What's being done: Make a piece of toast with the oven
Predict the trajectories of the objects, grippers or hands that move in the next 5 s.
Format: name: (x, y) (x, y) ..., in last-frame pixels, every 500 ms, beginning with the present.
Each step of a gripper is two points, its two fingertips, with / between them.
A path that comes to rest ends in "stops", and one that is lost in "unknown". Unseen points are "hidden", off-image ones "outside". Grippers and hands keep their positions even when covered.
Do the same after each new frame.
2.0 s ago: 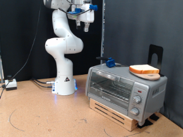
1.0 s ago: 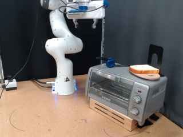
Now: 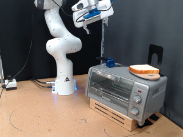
glass oven door with gray handle: (110, 90) (110, 90) (110, 90) (110, 90) (110, 90) (110, 90) (110, 90) (109, 90) (107, 91) (107, 91) (106, 92)
gripper: (90, 33)/(105, 27) (94, 38)/(106, 29) (93, 48)/(104, 39) (90, 57)/(101, 48) (90, 65)/(100, 55) (89, 71)/(99, 61) (90, 78)/(100, 69) (92, 83)/(102, 74) (87, 86)/(98, 78) (84, 88)/(95, 80) (81, 88)/(93, 79)

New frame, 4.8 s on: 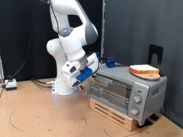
glass oven door with gray handle: (106, 92) (106, 92) (104, 94) (103, 96) (103, 96) (102, 96) (102, 96) (102, 96) (102, 96) (100, 100) (98, 103)
gripper: (82, 88)/(94, 79) (80, 89)/(92, 80) (76, 94)/(89, 86) (77, 96)/(90, 87) (77, 97)/(91, 90) (80, 104)/(94, 96) (84, 104)/(98, 95) (85, 99)/(98, 90) (83, 98)/(97, 90) (78, 102)/(93, 95) (75, 109)/(90, 103)

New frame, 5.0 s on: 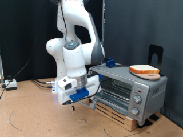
glass oven door with gray handle: (98, 103) (97, 107) (96, 112) (95, 114) stops
gripper: (75, 109)/(90, 103) (71, 116)/(87, 110) (66, 123)/(82, 118) (59, 126)/(75, 121) (50, 123)/(66, 118) (62, 116)/(76, 107) (67, 102)/(79, 90) (66, 93)/(77, 81) (83, 82)/(89, 68) (90, 72)/(91, 59) (100, 55)/(93, 47)

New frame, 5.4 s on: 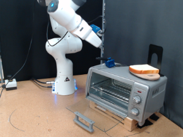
spatula with blue grip block: (111, 62) (111, 62) (111, 62) (111, 62) (111, 62) (111, 62) (111, 62) (111, 62) (111, 62) (112, 60) (111, 57)
gripper: (100, 47)/(93, 42) (99, 38)/(92, 35) (100, 38)/(92, 34) (108, 47)/(100, 44) (110, 56)/(102, 52) (111, 61)/(103, 57) (114, 64)/(106, 60) (115, 65)/(108, 61) (114, 64)/(109, 62) (115, 62)/(111, 60) (114, 58)/(109, 57)

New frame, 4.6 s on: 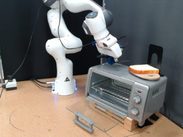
spatula with blue grip block: (113, 59) (111, 57) (107, 58) (109, 62) (111, 63) stops
gripper: (115, 61)/(111, 59) (113, 58)/(109, 56) (110, 59)/(106, 58) (111, 64)/(107, 62) (115, 65)/(109, 63) (113, 63)/(107, 58) (111, 64)/(106, 59) (112, 65)/(105, 61) (112, 65)/(105, 61) (113, 66)/(106, 62) (111, 65)/(108, 63)

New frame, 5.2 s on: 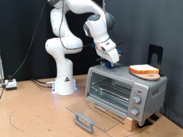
spatula with blue grip block: (112, 63) (112, 59) (105, 59) (98, 58) (93, 58) (89, 60) (89, 65) (93, 66) (100, 68) (106, 69) (111, 67)
gripper: (112, 65)/(108, 63) (113, 61)/(110, 59) (112, 57)/(109, 56) (100, 60)/(99, 59) (86, 62)/(85, 61) (88, 62)/(87, 60) (87, 67)/(87, 65) (92, 68)/(90, 66) (100, 71)/(98, 68) (106, 71)/(103, 69) (110, 68)/(107, 66)

